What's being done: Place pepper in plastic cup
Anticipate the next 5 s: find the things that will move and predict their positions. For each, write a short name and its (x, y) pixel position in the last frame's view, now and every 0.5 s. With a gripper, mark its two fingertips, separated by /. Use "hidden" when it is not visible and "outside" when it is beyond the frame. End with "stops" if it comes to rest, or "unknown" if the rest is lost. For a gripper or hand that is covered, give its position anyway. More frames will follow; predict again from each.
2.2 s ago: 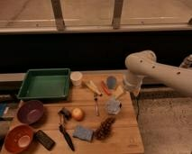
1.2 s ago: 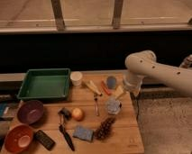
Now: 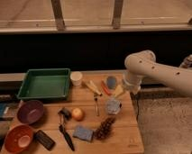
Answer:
blue plastic cup: (111, 82) (111, 82) (111, 82) (111, 82) (111, 82) (113, 80) (116, 76) (116, 75) stops
robot's right gripper: (115, 97)/(131, 93) (106, 89)/(120, 81) (104, 89)/(118, 80) (100, 91)/(113, 83) (98, 92)/(110, 85) (99, 93)/(111, 86) (99, 93)/(110, 86) (97, 92)/(108, 85) (98, 92)/(108, 86) (98, 90)/(109, 84) (99, 90)/(110, 83)

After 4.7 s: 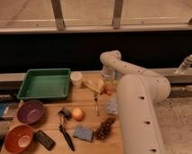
red chili pepper: (106, 88) (106, 88) (106, 88) (106, 88) (106, 88) (106, 86) (109, 80) (117, 72) (121, 68) (120, 66) (119, 58)
robot's right gripper: (98, 90)/(109, 84) (101, 88)/(112, 82) (101, 89)/(112, 83) (102, 90)/(107, 88) (104, 89)/(105, 88) (103, 87)/(104, 86) (106, 81)/(107, 80) (116, 70)/(117, 70) (117, 69)/(118, 69) (117, 67)/(118, 67) (116, 59)/(117, 58)

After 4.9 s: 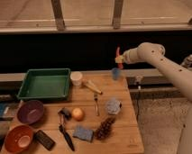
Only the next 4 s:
red chili pepper: (119, 58) (118, 56) (118, 58) (116, 61) (115, 62) (116, 63) (117, 64) (116, 65) (116, 66)
robot's right gripper: (116, 60)/(117, 59) (115, 57)/(116, 57) (115, 59)/(116, 59) (113, 62)/(114, 62) (113, 62)/(113, 62) (114, 62)/(115, 62) (114, 64)/(117, 63) (109, 66)/(119, 64) (108, 66)/(120, 64)

